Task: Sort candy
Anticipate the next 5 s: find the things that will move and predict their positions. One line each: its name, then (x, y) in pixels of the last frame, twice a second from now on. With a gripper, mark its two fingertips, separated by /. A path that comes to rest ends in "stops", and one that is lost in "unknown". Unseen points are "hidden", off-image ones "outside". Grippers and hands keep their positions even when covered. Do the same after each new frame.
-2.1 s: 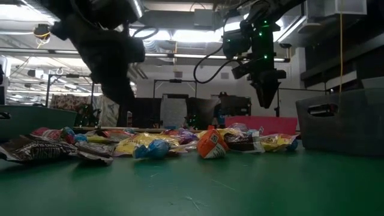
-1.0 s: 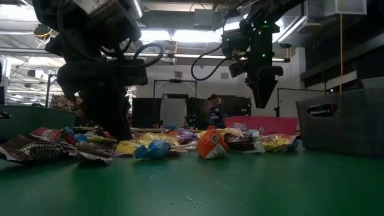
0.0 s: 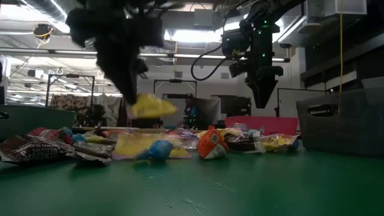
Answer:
yellow candy packet: (151, 107) (130, 71) (85, 45) (50, 72) (25, 98) hidden hidden hidden hidden hidden hidden
purple candy packet: (179, 137) (179, 137) (179, 137) (179, 137) (179, 137) (179, 137) (179, 137) (179, 137) (178, 138) (173, 137) (170, 136)
robot's left gripper: (133, 102)/(133, 102) (116, 66)/(116, 66) (67, 38)/(67, 38) (25, 64)/(25, 64) (8, 92)/(8, 92) (15, 92)/(15, 93) (56, 90)/(57, 88) (60, 87)/(60, 84) (61, 84)/(60, 81) (63, 84)/(63, 80) (66, 84)/(66, 81)
robot's right gripper: (262, 108)/(258, 108) (260, 108)/(257, 108) (259, 108)/(257, 108) (260, 108)/(257, 108) (255, 98)/(254, 97) (228, 85)/(227, 88) (196, 76)/(196, 81) (187, 114)/(193, 116) (184, 136)/(192, 137) (184, 140)/(187, 140) (184, 139)/(185, 139)

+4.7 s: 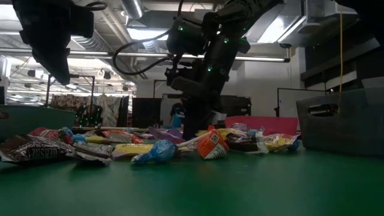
purple candy packet: (170, 136) (170, 136) (169, 132) (169, 128) (167, 131) (165, 136) (163, 136) (171, 123) (235, 92) (318, 71) (326, 73)
robot's left gripper: (66, 84)/(66, 81) (66, 84)/(66, 81) (66, 84)/(66, 81) (69, 84)/(69, 80) (71, 83)/(71, 80) (71, 83)/(72, 80) (74, 82)/(74, 78) (91, 70)/(90, 65) (112, 50)/(109, 44) (108, 49)/(103, 42) (113, 75)/(106, 68)
robot's right gripper: (185, 139)/(185, 139) (184, 139)/(185, 139) (183, 131)/(183, 131) (179, 120)/(179, 120) (180, 123)/(180, 123) (170, 128)/(174, 131) (166, 147)/(172, 148) (173, 134)/(174, 134) (229, 82)/(229, 82) (324, 74)/(324, 74) (331, 74)/(331, 74)

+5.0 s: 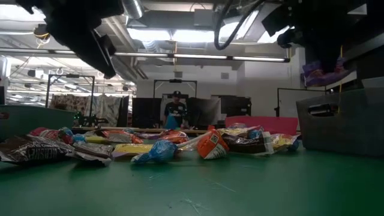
red lollipop: (50, 136) (50, 136) (50, 136) (50, 136) (50, 136) (51, 135) (54, 135) (79, 83) hidden hidden hidden
small yellow candy packet: (96, 139) (96, 139) (96, 139) (96, 139) (96, 139) (95, 139) (89, 139) (84, 140) stops
robot's left gripper: (113, 75)/(106, 68) (104, 79)/(89, 69) (75, 90)/(39, 79) (67, 133)/(30, 138) (72, 136)/(38, 141) (66, 144)/(32, 151) (59, 146)/(42, 149) (80, 99)/(64, 97) (39, 29)/(24, 17) outside outside
robot's right gripper: (331, 74)/(331, 74) (355, 91)/(339, 90) (360, 93)/(341, 92) (360, 93)/(340, 92) (360, 93)/(340, 92) (360, 93)/(340, 92) (348, 84)/(330, 83) (307, 59)/(297, 60) (262, 43)/(252, 48) (242, 55)/(230, 57) (232, 82)/(214, 83)

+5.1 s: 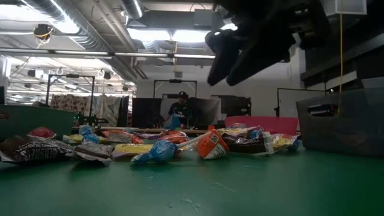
orange lollipop: (211, 144) (212, 143) (216, 142) (218, 141) (216, 130) (226, 95) (238, 67) hidden hidden hidden hidden
dark pink lollipop: (41, 134) (41, 134) (41, 134) (41, 134) (41, 134) (41, 134) (41, 134) (41, 134) (41, 134) (39, 133) (37, 123)
blue lollipop: (158, 152) (160, 152) (165, 152) stops
brown chocolate bar: (247, 144) (248, 144) (250, 144) (258, 145) (263, 145) stops
robot's left gripper: outside outside outside outside outside (40, 17)/(34, 6) (52, 73)/(40, 77) (59, 94)/(41, 97) (50, 97)/(23, 98) (42, 141)/(15, 147) (27, 149)/(14, 150)
robot's right gripper: (228, 84)/(210, 85) (221, 122)/(201, 116) (227, 158)/(205, 149) (224, 160)/(215, 156) (214, 143)/(210, 142) (230, 95)/(227, 94) (243, 84)/(242, 83) (258, 104)/(258, 104) (259, 105)/(259, 104) (258, 105)/(257, 105) (253, 103)/(253, 104)

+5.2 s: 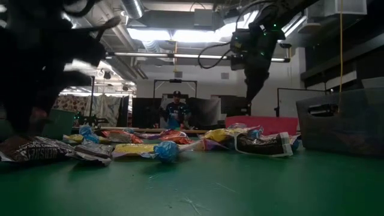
orange candy packet: (175, 138) (175, 138) (175, 138) (175, 138) (175, 138) (176, 137) (177, 136) (191, 118) (221, 95) (243, 99) (250, 110)
robot's left gripper: (32, 132)/(23, 132) outside outside outside outside outside (26, 63)/(15, 62) (60, 71)/(57, 71) (80, 103)/(74, 105) (88, 123)/(85, 127) (90, 122)/(88, 126)
robot's right gripper: (246, 99)/(246, 102) (230, 91)/(229, 95) (203, 71)/(202, 75) (191, 67)/(193, 73) (177, 113)/(183, 115) (176, 142)/(182, 139) (179, 142)/(182, 140) (190, 120)/(191, 119) (228, 88)/(227, 87) (245, 94)/(246, 93) (247, 95)/(249, 93)

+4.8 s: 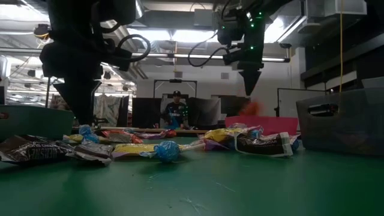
small yellow candy packet: (83, 140) (82, 139) (82, 139) (82, 139) (72, 108) (63, 77) (40, 76) (19, 90) (5, 116) stops
robot's left gripper: (89, 123)/(87, 126) (92, 123)/(91, 126) (85, 145)/(84, 149) (91, 143)/(91, 143) (94, 108)/(94, 108) (61, 80)/(61, 80) (38, 79)/(38, 79) (19, 92)/(19, 92) (23, 112)/(22, 113) (32, 110)/(32, 112) (45, 95)/(46, 95)
robot's right gripper: (247, 95)/(249, 94) (244, 95)/(247, 95) (241, 93)/(245, 95) (236, 84)/(236, 90) (231, 58)/(221, 69) (274, 45)/(248, 59) (319, 38)/(277, 54) (296, 52)/(264, 58) (249, 64)/(233, 67) (201, 74)/(192, 77) (197, 139)/(186, 131)

